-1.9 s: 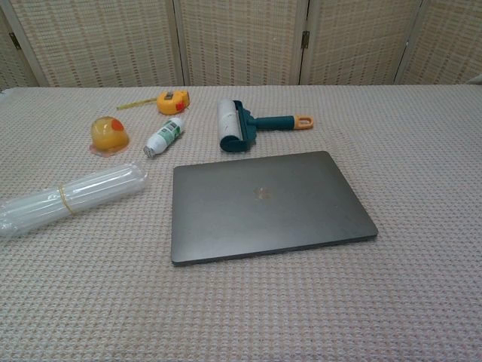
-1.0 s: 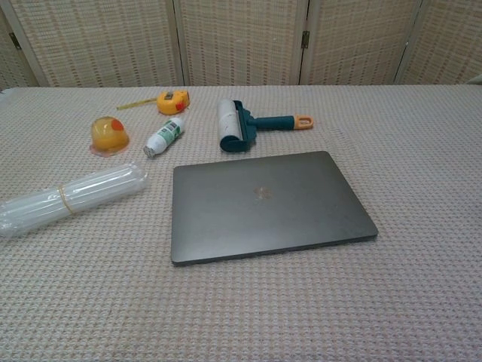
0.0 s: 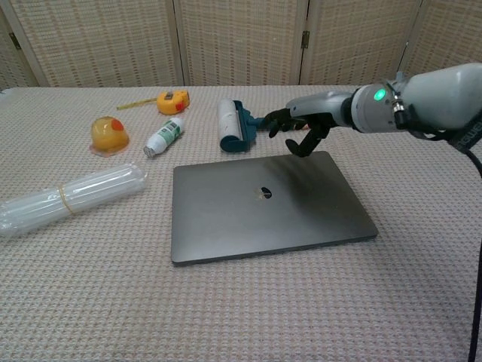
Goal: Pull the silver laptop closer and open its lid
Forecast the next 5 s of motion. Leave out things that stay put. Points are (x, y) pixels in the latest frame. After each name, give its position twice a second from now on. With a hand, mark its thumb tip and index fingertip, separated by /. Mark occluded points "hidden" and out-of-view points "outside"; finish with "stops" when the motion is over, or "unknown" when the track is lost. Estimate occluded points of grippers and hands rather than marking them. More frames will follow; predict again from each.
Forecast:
silver laptop: (267, 207) (267, 209) (272, 233) (277, 256) (278, 259) (278, 259) (278, 259) (278, 259) (276, 257) (268, 245) (261, 234)
right robot hand: (287, 141)/(260, 126) (269, 158)/(237, 140) (273, 180)/(242, 164) (282, 195)/(247, 179) (301, 216)/(251, 183) (318, 268)/(251, 217) (319, 310)/(242, 253) (309, 324)/(230, 270) (295, 323)/(218, 270) (282, 307)/(211, 262) (270, 278)/(203, 242)

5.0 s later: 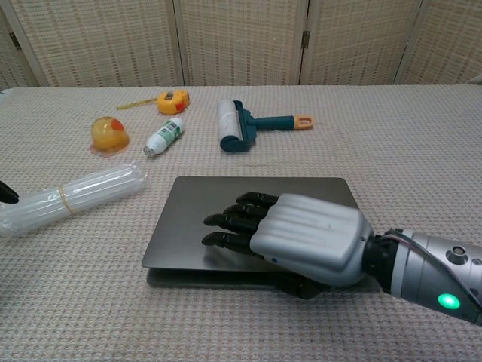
silver laptop: (261, 234) (256, 228) (253, 223) (252, 221) (253, 218) (253, 214) (250, 209) (247, 206) (242, 201) (239, 187) (234, 176)
left robot hand: (0, 260)/(17, 200) (28, 299)/(77, 242) (71, 320)/(135, 268) (115, 307)/(173, 263) (128, 304)/(183, 262) (128, 304)/(184, 262) (128, 304)/(184, 262) (129, 304)/(184, 262) (127, 304)/(183, 263) stops
right robot hand: (270, 278)/(203, 242) (263, 261)/(199, 226) (258, 247)/(198, 213) (258, 242)/(199, 209) (260, 242)/(201, 210) (265, 241)/(208, 210) (277, 230)/(221, 198) (282, 207)/(224, 166) (279, 157)/(221, 114) (273, 126)/(222, 81) (270, 98)/(224, 58)

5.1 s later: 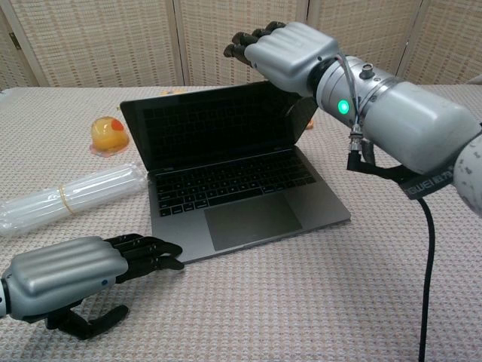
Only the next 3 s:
silver laptop: (233, 173) (231, 161) (229, 155) (227, 152) stops
left robot hand: (126, 308)/(183, 267) (127, 308)/(184, 268) (127, 300)/(185, 267) (126, 290)/(186, 267) (126, 286)/(186, 265) (103, 253)/(170, 228) (1, 168)/(63, 138)
right robot hand: (270, 92)/(224, 54) (267, 66)/(227, 28) (270, 53)/(232, 18) (279, 42)/(249, 8) (279, 40)/(252, 10) (282, 37)/(252, 0) (421, 61)/(392, 0)

